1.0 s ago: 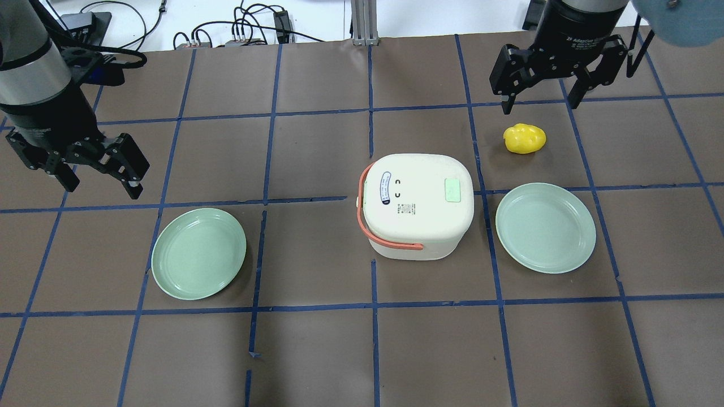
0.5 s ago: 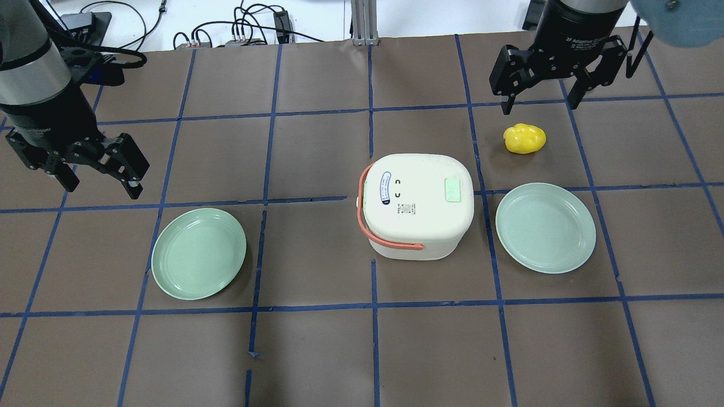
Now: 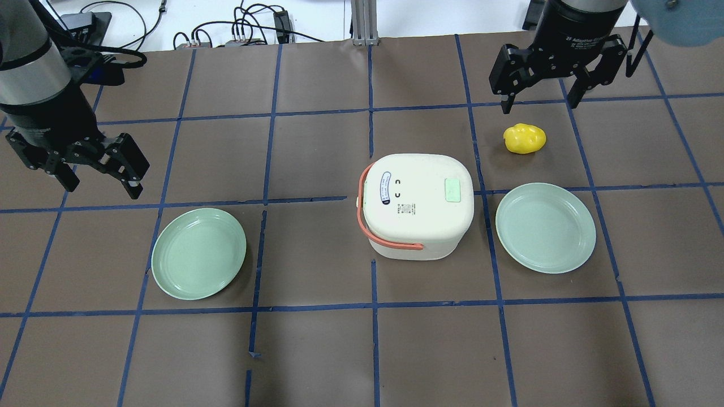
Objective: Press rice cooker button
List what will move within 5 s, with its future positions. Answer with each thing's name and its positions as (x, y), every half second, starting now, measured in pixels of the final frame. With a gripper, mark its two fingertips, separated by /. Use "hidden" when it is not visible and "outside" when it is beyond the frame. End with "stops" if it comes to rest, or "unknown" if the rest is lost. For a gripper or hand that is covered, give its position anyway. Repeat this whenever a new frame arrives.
robot's left gripper: (76, 187)/(135, 194) (76, 187)/(135, 193) (76, 187)/(135, 193) (76, 187)/(135, 194) (76, 187)/(135, 193) (76, 187)/(135, 193) (76, 187)/(135, 194) (76, 187)/(135, 193) (76, 187)/(135, 193) (77, 187)/(136, 193) (104, 187)/(161, 192)
robot's right gripper: (505, 112)/(567, 107) (499, 113)/(560, 108) (495, 114)/(556, 110) (495, 110)/(555, 107) (469, 119)/(527, 117) (453, 145)/(499, 145) (458, 172)/(467, 172) (454, 187)/(461, 187) (455, 193)/(459, 193) stops

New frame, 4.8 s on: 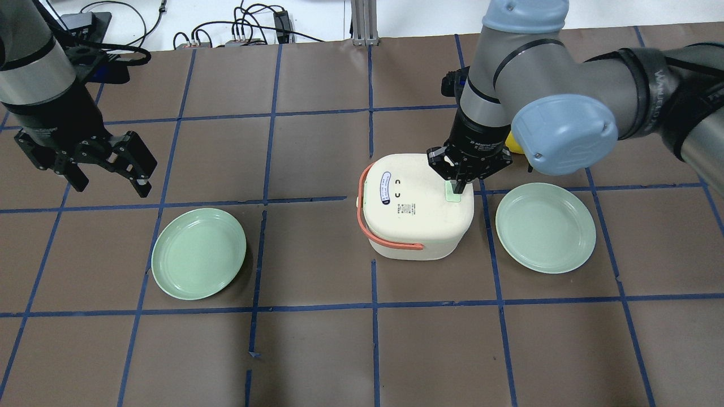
white rice cooker lid: (417, 199) (417, 199) (417, 199) (417, 199) (417, 199) (417, 198) (417, 193) (406, 178) (372, 167) stops
robot's left gripper: (86, 187)/(145, 192) (119, 187)/(176, 191) stops
robot's right gripper: (455, 191)/(457, 191) (455, 192)/(457, 192) (456, 193)/(457, 193) (455, 194)/(457, 194) (455, 195)/(457, 195) (455, 195)/(456, 195) (455, 192)/(458, 192) (460, 136)/(487, 135) (472, 109)/(532, 106) (489, 107)/(549, 103) (488, 109)/(547, 105)

